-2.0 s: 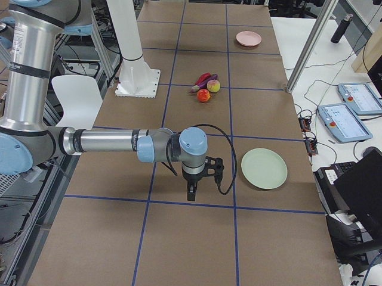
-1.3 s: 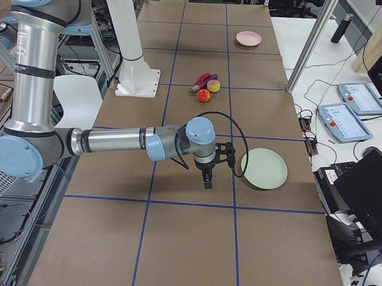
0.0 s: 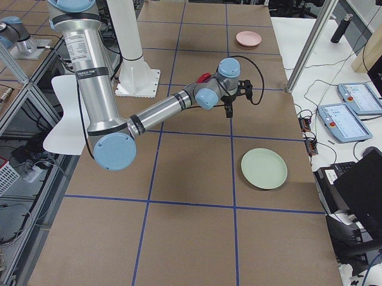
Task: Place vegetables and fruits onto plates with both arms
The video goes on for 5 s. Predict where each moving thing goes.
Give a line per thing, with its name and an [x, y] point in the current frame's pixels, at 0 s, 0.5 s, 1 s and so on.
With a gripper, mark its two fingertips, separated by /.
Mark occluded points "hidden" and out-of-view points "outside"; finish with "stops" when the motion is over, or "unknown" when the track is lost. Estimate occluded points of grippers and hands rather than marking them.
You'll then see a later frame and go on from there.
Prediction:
red round fruit: hidden [204, 95] [204, 95] [204, 95] [204, 95] [206, 94] [207, 93] [215, 95] [232, 105] [246, 127] [255, 151]
robot's right gripper: [226, 101]/[228, 117] [213, 78]/[212, 90] [208, 81]/[205, 91] [207, 87]/[206, 96] [204, 89]/[203, 98] [202, 90]/[201, 99] [202, 91]/[201, 99] [213, 88]/[212, 96] [229, 99]/[231, 108] [242, 121]/[247, 131] [250, 145]/[256, 156]

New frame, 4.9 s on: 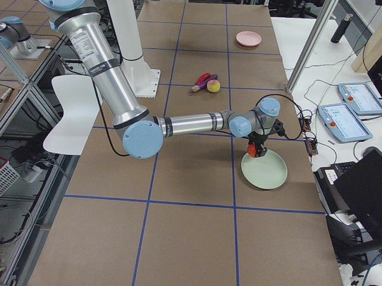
red round fruit: [255, 150] [255, 155] [254, 159] stops
yellow-pink peach: [213, 86] [213, 86] [213, 86] [213, 86] [213, 86] [213, 86] [213, 86] [213, 86] [220, 87] [229, 89] [239, 91]
robot's right gripper: [250, 143]/[256, 154] [251, 146]/[259, 160] [254, 122]/[258, 136] [241, 91]/[241, 103] [225, 74]/[223, 83] [217, 75]/[214, 83] [213, 78]/[211, 85] [213, 81]/[211, 88] [212, 82]/[210, 89] [216, 81]/[215, 87] [235, 85]/[236, 92]

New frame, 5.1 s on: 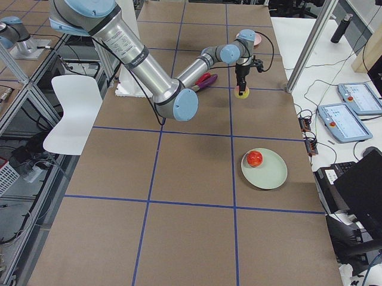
yellow-pink peach: [242, 92] [251, 113] [260, 135] [268, 157] [267, 164] [266, 166] stops
robot's left gripper: outside outside outside outside outside outside [227, 11]/[226, 14] [221, 36]/[223, 40] [207, 58]/[211, 65] [203, 68]/[209, 75] [202, 69]/[208, 77]
robot's right gripper: [239, 89]/[241, 96] [253, 109]/[258, 119] [262, 135]/[269, 147] [263, 155]/[270, 166] [266, 145]/[274, 160] [263, 123]/[269, 138] [258, 117]/[263, 132] [255, 118]/[260, 132] stops

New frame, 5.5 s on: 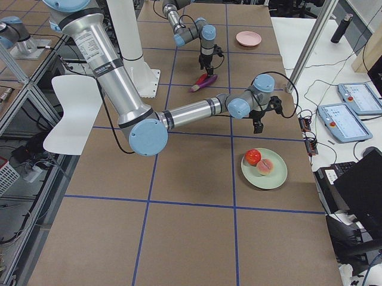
red chili pepper: [203, 78] [203, 78] [203, 78] [203, 78] [203, 78] [203, 78] [203, 78] [203, 75] [203, 71] [202, 67] [217, 51]
robot's left gripper: [202, 69]/[208, 77] [202, 69]/[207, 77] [202, 70]/[207, 77] [202, 72]/[206, 77] [202, 73]/[206, 78] [203, 73]/[206, 78] [203, 74]/[206, 79] [203, 74]/[206, 79] [204, 76]/[206, 78] [205, 67]/[207, 70] [219, 47]/[220, 50]

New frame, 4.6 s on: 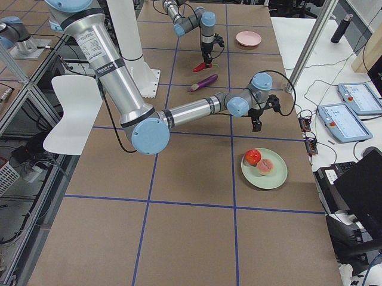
red chili pepper: [202, 67] [220, 48] [235, 31] [244, 25] [246, 30] [248, 35] stops
robot's left gripper: [206, 64]/[207, 67] [222, 44]/[223, 46] [241, 28]/[242, 31] [248, 23]/[248, 25] [252, 23]/[252, 26] [255, 24]/[256, 30] [246, 32]/[250, 38] [223, 55]/[228, 61] [213, 67]/[220, 74] [210, 74]/[217, 82] [207, 76]/[213, 84]
robot's right gripper: [249, 117]/[254, 131] [249, 116]/[254, 129] [249, 116]/[253, 130] [249, 121]/[254, 136] [229, 142]/[235, 159] [209, 165]/[214, 185] stops

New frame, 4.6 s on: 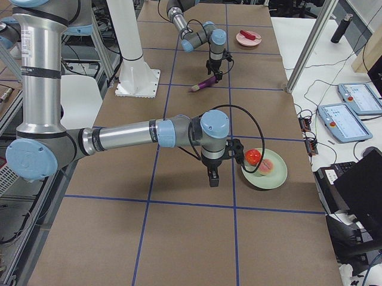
purple eggplant: [205, 83] [204, 83] [204, 83] [211, 75] [227, 57] [243, 39] [249, 31] [249, 33] [248, 36] stops
robot's left gripper: [209, 74]/[216, 83] [207, 76]/[213, 84] [208, 79]/[212, 84] [212, 77]/[215, 80] [228, 61]/[230, 64] [247, 39]/[245, 42] [255, 30]/[252, 32] [254, 33]/[251, 36] [255, 31]/[249, 38] [254, 24]/[249, 31] [245, 6]/[242, 11]

